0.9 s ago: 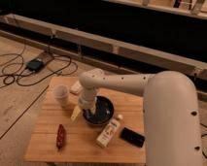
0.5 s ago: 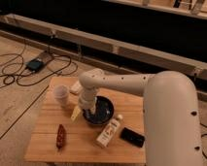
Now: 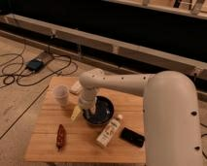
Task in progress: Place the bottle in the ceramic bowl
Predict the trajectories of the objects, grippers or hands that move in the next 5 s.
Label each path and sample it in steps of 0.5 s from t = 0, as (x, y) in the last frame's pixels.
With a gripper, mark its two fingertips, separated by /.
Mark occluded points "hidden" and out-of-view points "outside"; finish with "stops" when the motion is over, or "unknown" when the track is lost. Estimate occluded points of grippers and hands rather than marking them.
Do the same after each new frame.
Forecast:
white labeled plastic bottle: (109, 132) (109, 132) (109, 132) (109, 132) (109, 132) (109, 132) (109, 132) (109, 132) (109, 132) (111, 132) (114, 132)
robot's right gripper: (91, 116)/(74, 125) (91, 116)/(74, 125) (91, 116)/(74, 125) (93, 116)/(75, 125) (100, 116)/(81, 126) (109, 125)/(87, 135) (117, 135)/(94, 143) (119, 135)/(96, 141) (119, 134)/(98, 139) (123, 133)/(101, 137) (120, 134)/(107, 137)

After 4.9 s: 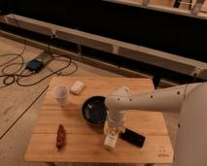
white labeled plastic bottle: (114, 132) (114, 132) (119, 129) (119, 122) (112, 112) (105, 105) (102, 104) (99, 106) (97, 108) stops
robot's right gripper: (121, 134)/(105, 137) (115, 136)/(111, 137) (118, 135)/(116, 135) (120, 128)/(119, 128) (110, 115)/(109, 116) (106, 108)/(105, 109) (103, 105)/(97, 108) (106, 104)/(89, 112) (106, 104)/(89, 113) (107, 102)/(90, 111) (109, 100)/(91, 110)

